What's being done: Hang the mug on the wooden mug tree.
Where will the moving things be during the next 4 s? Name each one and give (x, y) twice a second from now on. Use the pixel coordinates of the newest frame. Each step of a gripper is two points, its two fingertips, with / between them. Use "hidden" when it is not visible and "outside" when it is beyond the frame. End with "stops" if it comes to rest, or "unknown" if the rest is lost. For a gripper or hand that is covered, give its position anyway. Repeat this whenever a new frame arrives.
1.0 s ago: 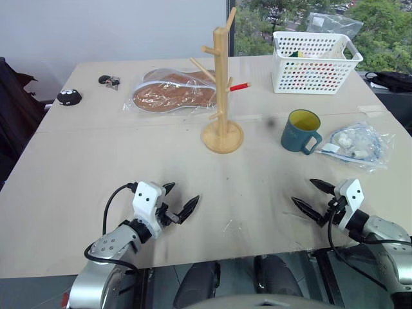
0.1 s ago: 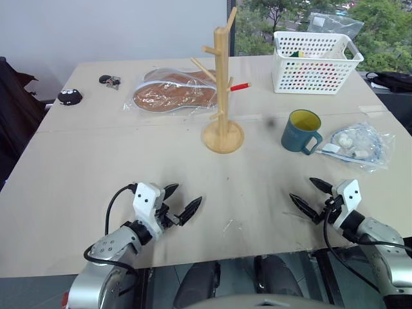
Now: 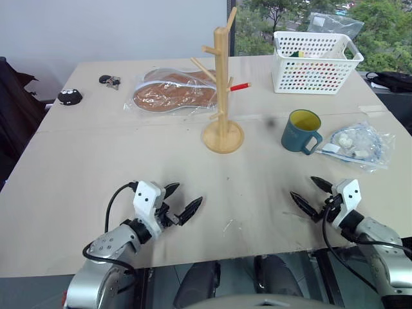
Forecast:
teal mug with yellow interior: (301, 131) (301, 131) (301, 131) (298, 138) (274, 120) (256, 112) (248, 105) (253, 100) (241, 98)
left gripper: (180, 183)/(203, 196) (201, 160)/(217, 184) (217, 142)/(229, 174) (218, 145)/(230, 176) (192, 124)/(222, 142) (176, 121)/(212, 132) (184, 121)/(221, 135) (192, 119)/(228, 135) (196, 119)/(232, 136)
right gripper: (310, 176)/(290, 191) (315, 159)/(299, 167) (319, 144)/(309, 147) (319, 138)/(313, 141) (289, 101)/(286, 105) (263, 85)/(262, 89) (254, 78)/(253, 82) (259, 73)/(259, 77) (248, 71)/(248, 75)

